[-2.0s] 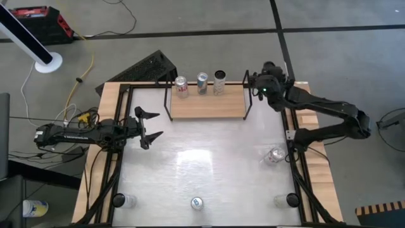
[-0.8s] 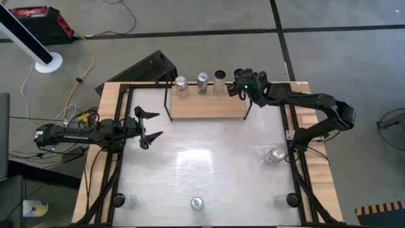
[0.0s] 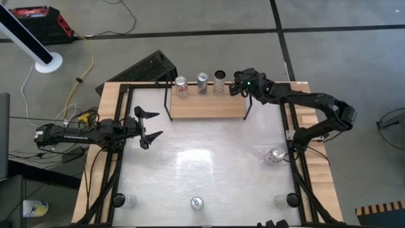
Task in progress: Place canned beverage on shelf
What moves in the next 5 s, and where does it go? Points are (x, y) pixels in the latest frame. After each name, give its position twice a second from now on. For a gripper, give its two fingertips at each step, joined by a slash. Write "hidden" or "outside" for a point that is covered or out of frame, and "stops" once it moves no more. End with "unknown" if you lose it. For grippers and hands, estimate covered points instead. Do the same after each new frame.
silver Diet Coke can: (274, 156) (274, 156) (274, 156) (274, 156) (274, 156) (274, 156) (274, 156) (274, 156) (270, 154) (250, 142) (219, 122)
robot's left gripper: (159, 114)/(163, 131) (159, 114)/(163, 131) (159, 114)/(163, 131) (160, 115)/(163, 132) (164, 124)/(163, 140) (165, 126)/(164, 141) stops
robot's right gripper: (236, 79)/(244, 76) (234, 80)/(246, 76) (233, 74)/(245, 69) (215, 116)/(219, 104) (240, 187)/(236, 171) (270, 155)/(281, 148) (274, 156)/(286, 150) (274, 156)/(286, 150) (271, 155)/(281, 150) (256, 144)/(264, 138) (219, 119)/(226, 112)

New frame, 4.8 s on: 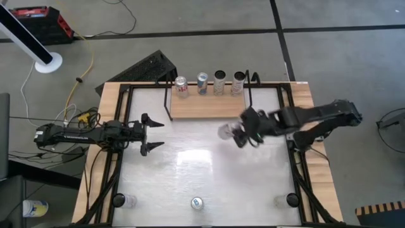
silver Diet Coke can: (228, 130) (204, 108) (201, 106) (202, 105) (202, 105) (202, 105) (197, 104) (192, 103) (189, 101) (185, 99) (183, 99)
robot's right gripper: (233, 131)/(240, 124) (204, 108)/(210, 100) (200, 105)/(205, 97) (199, 105)/(206, 94) (209, 100)/(218, 90) (217, 108)/(221, 105) (209, 107)/(209, 107) (196, 105)/(196, 105) (191, 101)/(191, 101) (191, 94)/(191, 94) (189, 95)/(189, 95)

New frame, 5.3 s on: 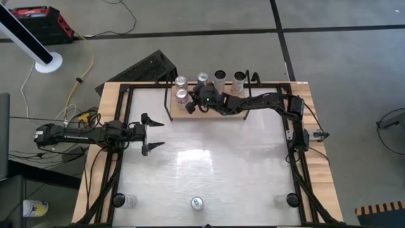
slim blue and silver can: (197, 203) (197, 203) (197, 203) (197, 203) (197, 203) (197, 203) (197, 203) (197, 203) (197, 203) (196, 203) (193, 187)
robot's right gripper: (189, 92)/(189, 92) (187, 93)/(187, 93) (195, 103)/(195, 102) (190, 176)/(190, 175) (185, 196)/(183, 189) (195, 212)/(191, 192) (199, 209)/(196, 190) (198, 213)/(194, 195) (197, 214)/(193, 195) (198, 210)/(194, 195) (193, 197)/(191, 185)

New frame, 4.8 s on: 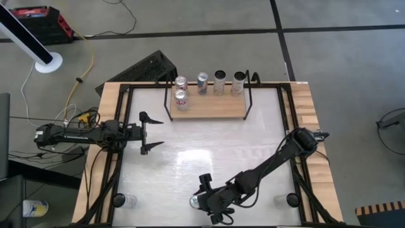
slim blue and silver can: (196, 202) (189, 163) (195, 118) (199, 105) (200, 101) stops
robot's right gripper: (197, 207)/(194, 195) (190, 168)/(189, 156) (194, 117)/(195, 107) (196, 103)/(199, 94) (198, 99)/(202, 90) (198, 99)/(201, 91) (198, 100)/(201, 91) (197, 101)/(202, 89) (196, 99)/(201, 86) (219, 132)/(222, 119) (251, 180)/(258, 166)

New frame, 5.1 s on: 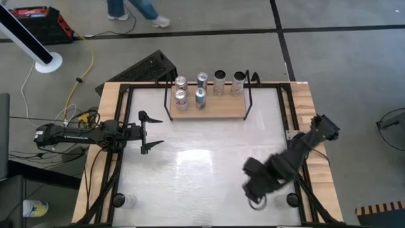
robot's right gripper: (256, 187)/(265, 174) (284, 207)/(296, 196) (288, 202)/(301, 193) (289, 205)/(301, 196) (289, 207)/(302, 197) (288, 207)/(300, 197) (288, 206)/(300, 197) (288, 207)/(300, 197) (285, 207)/(296, 197) (285, 204)/(295, 195) (263, 176)/(270, 167)

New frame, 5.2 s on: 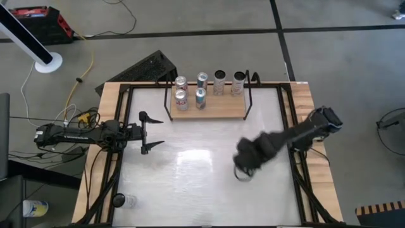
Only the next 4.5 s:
tall silver can with black top: hidden (241, 139) (239, 133) (237, 127) (225, 143) (215, 155) (200, 160) (185, 157) (181, 154) (179, 150)
robot's left gripper: (163, 123)/(165, 141) (163, 123)/(165, 141) (163, 123)/(165, 141) (163, 123)/(165, 141) (163, 123)/(165, 141) (163, 123)/(165, 141) (163, 123)/(165, 141) (161, 137)/(155, 156) (163, 138)/(156, 157) (177, 138)/(170, 157)
robot's right gripper: (252, 159)/(258, 150) (237, 132)/(241, 127) (241, 135)/(248, 127) (243, 139)/(250, 131) (228, 152)/(235, 144) (223, 167)/(230, 159) (204, 173)/(208, 163) (189, 166)/(192, 154) (185, 162)/(187, 149) (185, 160)/(185, 147)

